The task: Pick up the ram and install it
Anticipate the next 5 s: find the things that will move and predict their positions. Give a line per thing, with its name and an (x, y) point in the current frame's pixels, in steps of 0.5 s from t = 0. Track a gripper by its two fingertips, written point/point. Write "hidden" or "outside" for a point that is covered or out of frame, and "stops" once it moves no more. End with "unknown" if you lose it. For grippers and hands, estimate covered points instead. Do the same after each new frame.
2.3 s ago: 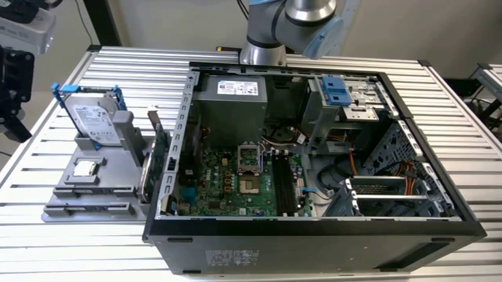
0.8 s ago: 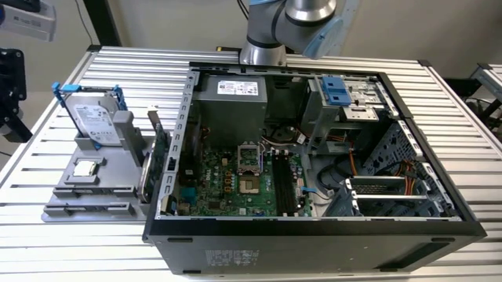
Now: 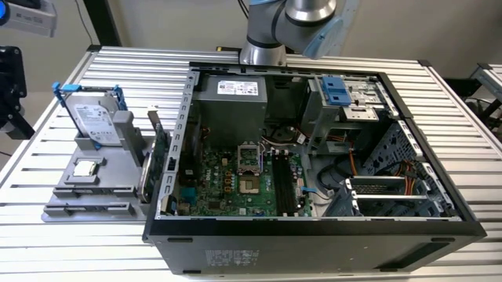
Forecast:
gripper: (28, 140)/(28, 140) (29, 138)/(29, 138) (31, 138)/(31, 138) (31, 137)/(31, 137) (38, 107)/(11, 159) (38, 107)/(11, 159) (38, 108)/(11, 159) (42, 111)/(13, 162) (43, 112)/(14, 163) (45, 114)/(17, 165) (46, 115)/(18, 166)

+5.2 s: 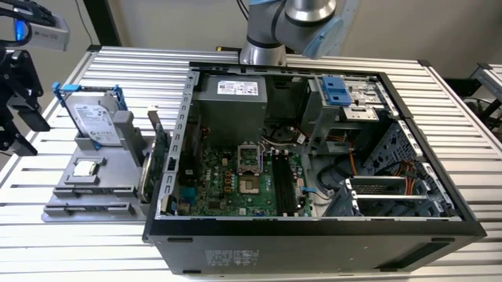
gripper: (47, 116)/(19, 167) (49, 119)/(23, 170) (52, 122)/(26, 173) (54, 126)/(29, 175) (57, 128)/(33, 178) (59, 131)/(36, 180) (63, 133)/(40, 182) (68, 135)/(46, 183) (71, 138)/(49, 185) (73, 141)/(52, 188) (75, 144)/(54, 191)

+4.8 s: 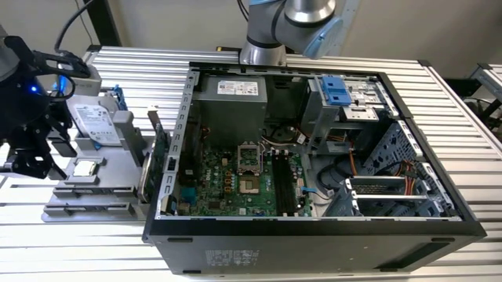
gripper: (74, 143)/(53, 190) (76, 146)/(55, 193) (77, 148)/(56, 195) (78, 151)/(57, 198) (79, 154)/(59, 201) (81, 156)/(61, 203) (82, 161)/(62, 208) (83, 165)/(64, 212) (85, 168)/(66, 215) (87, 171)/(69, 218) (89, 174)/(71, 220)

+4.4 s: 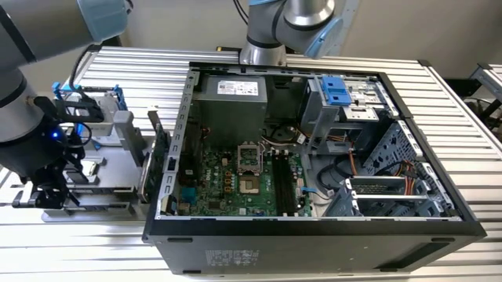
gripper: (86, 170)/(68, 217) (88, 173)/(71, 219) (90, 176)/(73, 221) (92, 178)/(75, 224) (93, 180)/(76, 225) (93, 181)/(77, 226) (92, 183)/(76, 228) (91, 184)/(74, 229) (91, 185)/(75, 230) (91, 185)/(75, 230) (86, 209)/(86, 209)

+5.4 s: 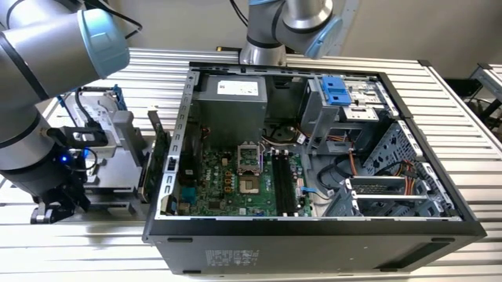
RAM stick: (88, 208) (88, 207) (87, 206) (86, 205) (85, 204) (84, 203) (83, 202) (82, 201) (80, 199) stops
gripper: (86, 209)/(86, 209) (86, 209)/(86, 209) (86, 209)/(86, 209) (86, 209)/(86, 209) (86, 209)/(86, 209) (83, 206)/(83, 206) (81, 204)/(81, 204) (80, 203)/(80, 203) (79, 202)/(79, 202) stops

